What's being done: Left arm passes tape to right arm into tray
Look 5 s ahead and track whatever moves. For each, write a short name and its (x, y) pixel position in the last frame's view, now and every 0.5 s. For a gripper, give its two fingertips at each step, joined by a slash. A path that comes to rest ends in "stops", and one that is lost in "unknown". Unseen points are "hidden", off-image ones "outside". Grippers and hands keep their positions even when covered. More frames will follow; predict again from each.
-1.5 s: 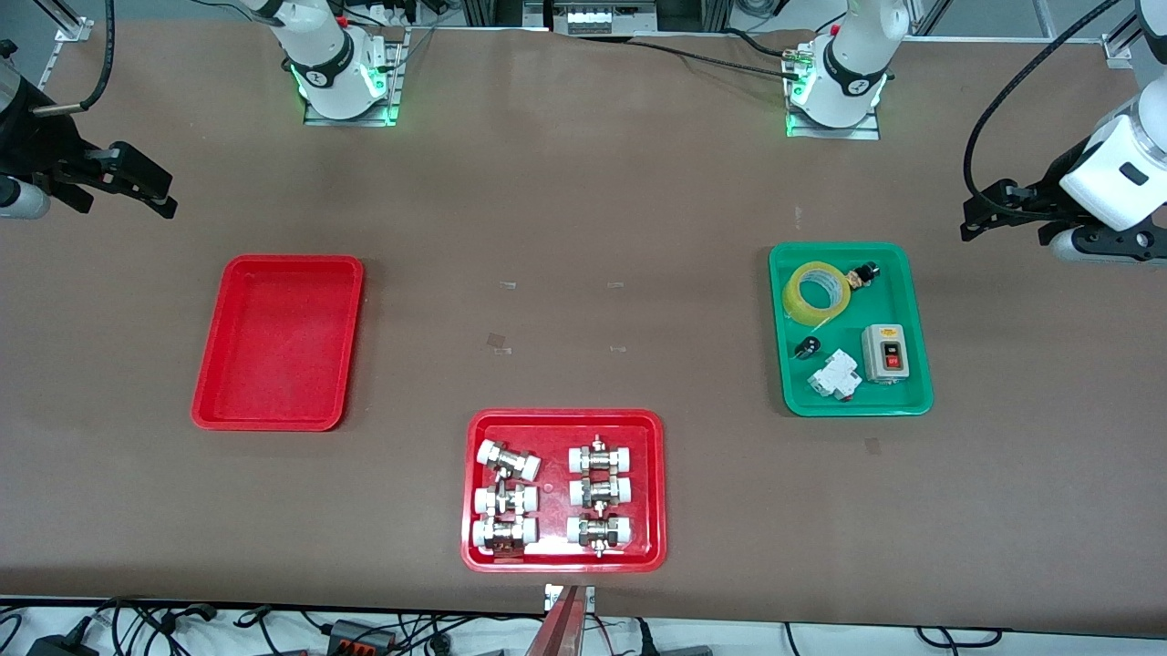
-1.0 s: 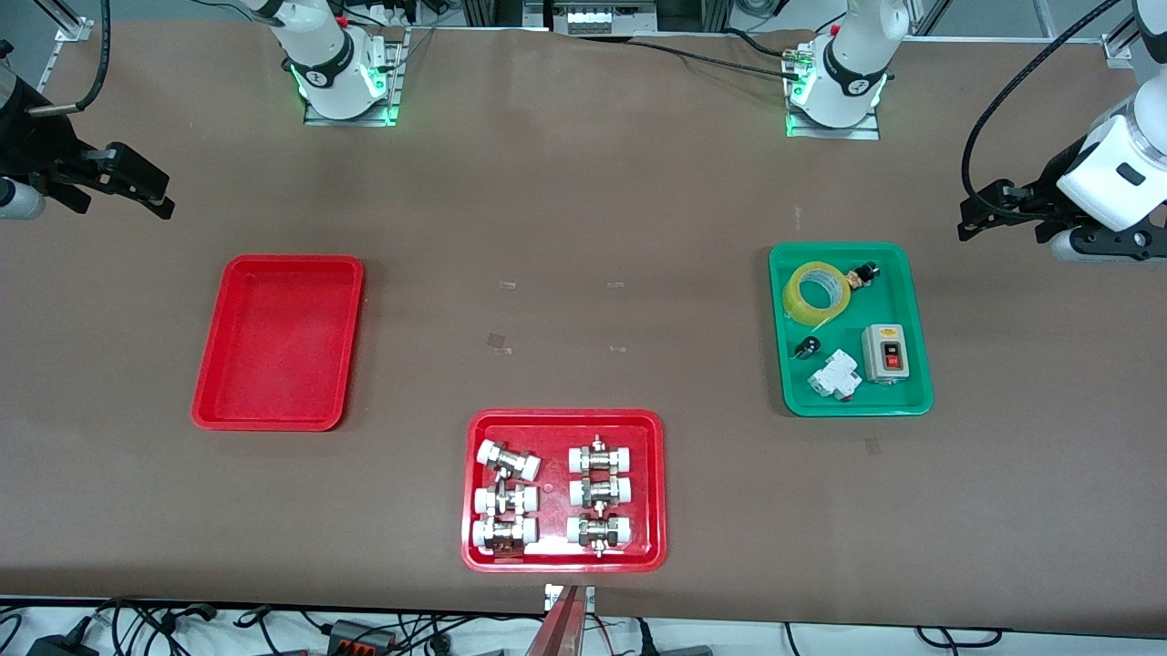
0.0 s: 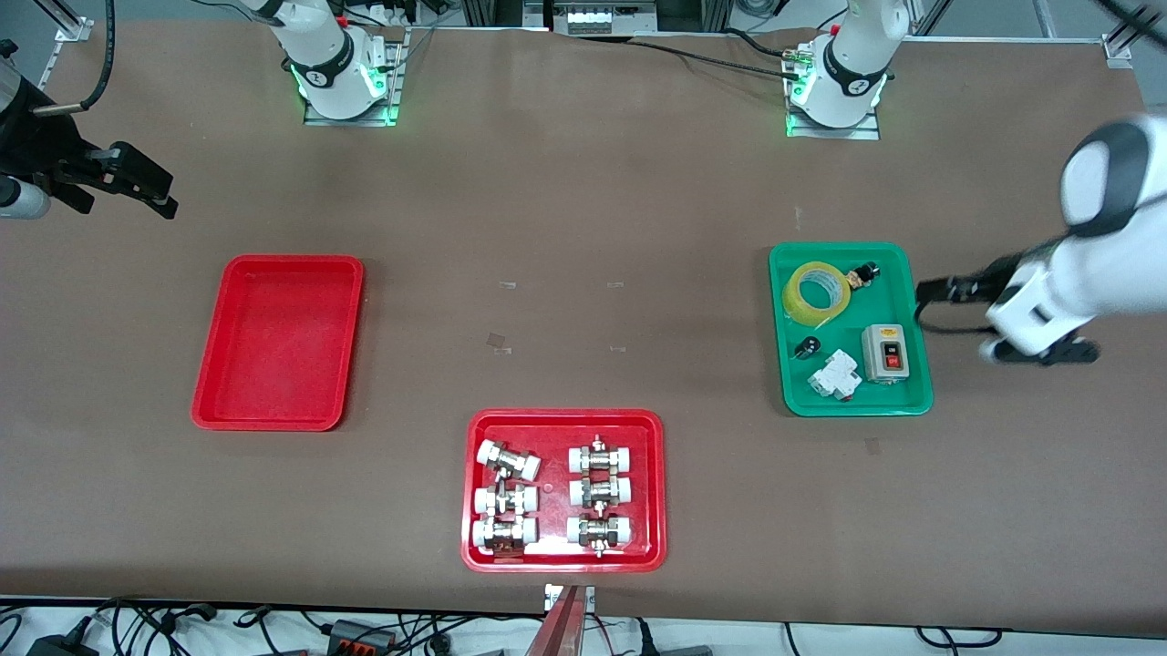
yellow tape roll: (815, 292) (815, 292) (815, 292) (815, 292) (814, 292) (812, 292) (811, 292) (717, 259) (558, 315) (515, 342) (493, 356)
robot's left gripper: (920, 296)/(978, 296) (838, 307)/(887, 307) (820, 296)/(866, 291) (812, 290)/(858, 283) (817, 287)/(841, 283) (831, 286)/(842, 283) (834, 288)/(846, 287) (746, 257)/(760, 258) (579, 309)/(591, 308) (512, 326)/(523, 321) (498, 340)/(507, 333)
robot's right gripper: (92, 206)/(169, 211) (94, 207)/(171, 212) (94, 207)/(171, 212) (95, 207)/(172, 212) (95, 207)/(172, 212) (95, 207)/(173, 212) (96, 207)/(173, 212) (160, 226)/(227, 223) (282, 262)/(321, 245) (356, 330)/(379, 305) (426, 364)/(450, 334)

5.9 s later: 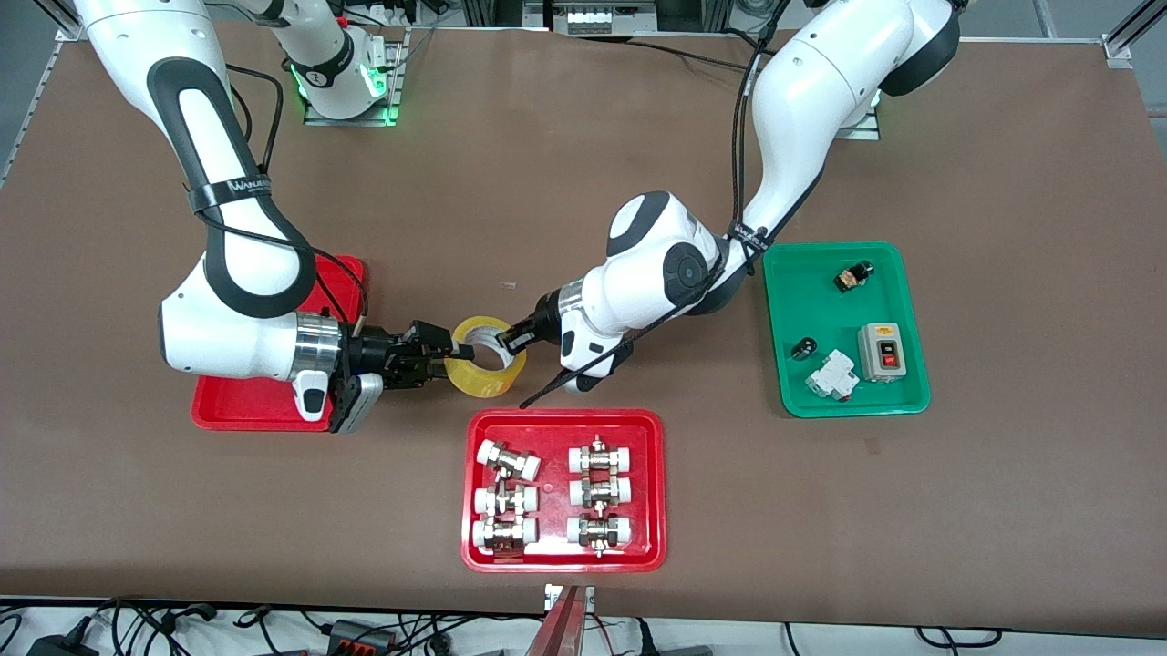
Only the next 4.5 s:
yellow tape roll: (485, 357) (472, 362) (418, 357) (319, 336) (297, 327) (274, 340) (274, 354) stops
robot's left gripper: (497, 341)/(506, 334) (502, 362)/(530, 348) (648, 374)/(697, 345) (848, 328)/(911, 301) (917, 311)/(993, 302) (943, 298)/(1019, 295) (942, 291)/(1019, 291) (938, 279)/(1014, 277) (957, 284)/(1030, 281) (970, 279)/(1046, 279)
robot's right gripper: (458, 371)/(472, 354) (455, 374)/(470, 356) (384, 376)/(396, 362) (295, 350)/(303, 338) (277, 340)/(284, 326) (249, 360)/(272, 329) (213, 360)/(254, 325) (164, 273)/(231, 257) (114, 214)/(192, 208) (106, 225)/(180, 230)

